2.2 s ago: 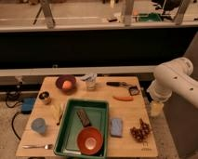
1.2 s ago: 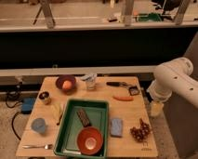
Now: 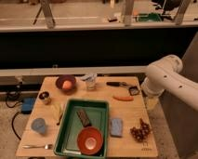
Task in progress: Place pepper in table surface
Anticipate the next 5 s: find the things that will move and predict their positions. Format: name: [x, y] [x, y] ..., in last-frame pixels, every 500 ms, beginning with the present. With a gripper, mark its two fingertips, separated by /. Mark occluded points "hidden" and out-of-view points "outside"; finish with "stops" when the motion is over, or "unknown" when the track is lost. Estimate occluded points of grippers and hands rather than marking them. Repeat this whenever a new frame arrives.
robot's right gripper: [148, 109]/[141, 87] [146, 106]/[138, 85] [144, 102]/[135, 82] [142, 101]/[133, 81] [140, 99]/[131, 80] [139, 98]/[129, 80] [137, 97]/[127, 80] [136, 97]/[126, 80] [136, 97]/[126, 80] [136, 97]/[125, 80] [135, 97]/[124, 82]

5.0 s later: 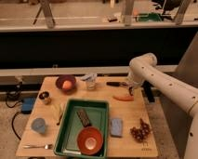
robot's right gripper: [135, 97]/[124, 82] [134, 98]/[124, 83] [134, 100]/[123, 85] [134, 101]/[122, 86] [134, 101]/[122, 87] [134, 101]/[122, 87] [134, 101]/[122, 87] [134, 101]/[122, 87] [134, 102]/[121, 88] [134, 103]/[121, 89] [134, 104]/[122, 91]

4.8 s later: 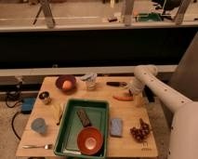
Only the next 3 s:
robot's right gripper: [134, 104]/[122, 90] [132, 103]/[123, 94] [129, 100]/[127, 98] [129, 99]/[126, 96] [133, 102]/[123, 93] [132, 102]/[123, 94] [132, 101]/[125, 95]

